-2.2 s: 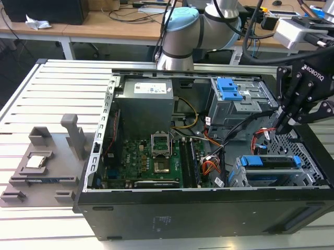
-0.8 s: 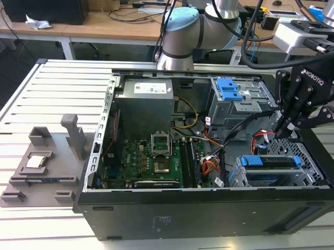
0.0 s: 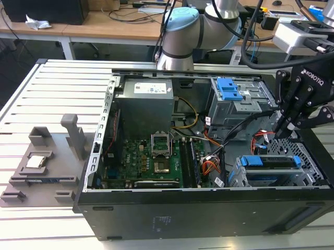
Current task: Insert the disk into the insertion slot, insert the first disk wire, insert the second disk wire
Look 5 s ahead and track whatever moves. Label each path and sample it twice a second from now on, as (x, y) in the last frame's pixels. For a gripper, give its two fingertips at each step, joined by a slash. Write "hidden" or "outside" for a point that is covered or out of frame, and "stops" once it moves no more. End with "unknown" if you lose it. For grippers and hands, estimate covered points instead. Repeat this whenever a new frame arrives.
red multi-wire disk power cable: (262, 136) (262, 136) (262, 136) (262, 137) (263, 139) (264, 141) (265, 142) stops
gripper: (281, 130)/(284, 133) (281, 130)/(283, 133) (280, 130)/(282, 133) (280, 130)/(282, 133) (282, 137)/(284, 140) (285, 140)/(286, 143) (285, 141)/(287, 144) (285, 142)/(287, 145) (285, 142)/(287, 145) stops

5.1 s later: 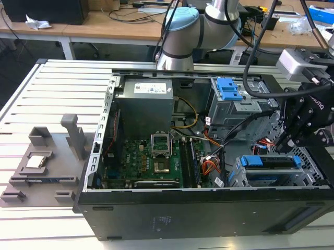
gripper: (283, 144)/(285, 147) (282, 146)/(284, 149) (282, 148)/(284, 151) (284, 150)/(285, 153) (284, 151)/(286, 154) (284, 152)/(286, 155) (283, 154)/(285, 157) (283, 155)/(285, 158) (282, 154)/(285, 160) (285, 149)/(289, 155) (289, 145)/(293, 151)

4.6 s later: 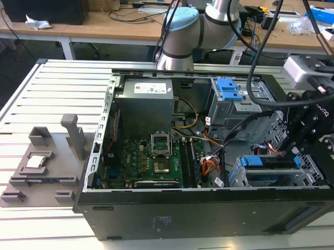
gripper: (286, 148)/(290, 154) (289, 144)/(293, 150) (291, 142)/(295, 148) (295, 142)/(295, 142) (296, 140)/(296, 141) (296, 140)/(296, 140) (296, 140)/(296, 140) (296, 140)/(296, 140) (296, 140)/(296, 140) (293, 135)/(300, 145) (289, 132)/(296, 143)

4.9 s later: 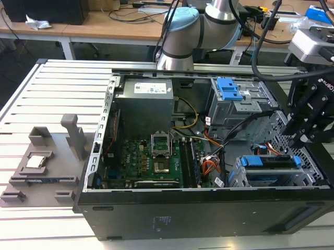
gripper: (290, 132)/(297, 144) (282, 132)/(289, 144) (275, 133)/(282, 145) (271, 134)/(277, 145) (266, 136)/(273, 147) (263, 138)/(269, 149) (261, 138)/(267, 148) (260, 140)/(267, 150) (260, 143)/(268, 153) (261, 144)/(268, 153) (263, 147)/(265, 150)

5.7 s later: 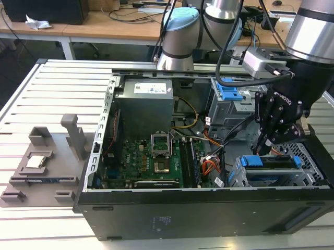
blue SATA data cable: (258, 148) (260, 150) (262, 152) (264, 154) (265, 155) stops
gripper: (263, 148)/(265, 149) (267, 148)/(269, 150) (270, 151)/(271, 153) (274, 151)/(276, 153) (275, 153)/(276, 155) (275, 151)/(277, 153) (274, 150)/(276, 152) (274, 152)/(276, 154) (274, 152)/(276, 154) (275, 154)/(277, 156) (275, 156)/(277, 158)

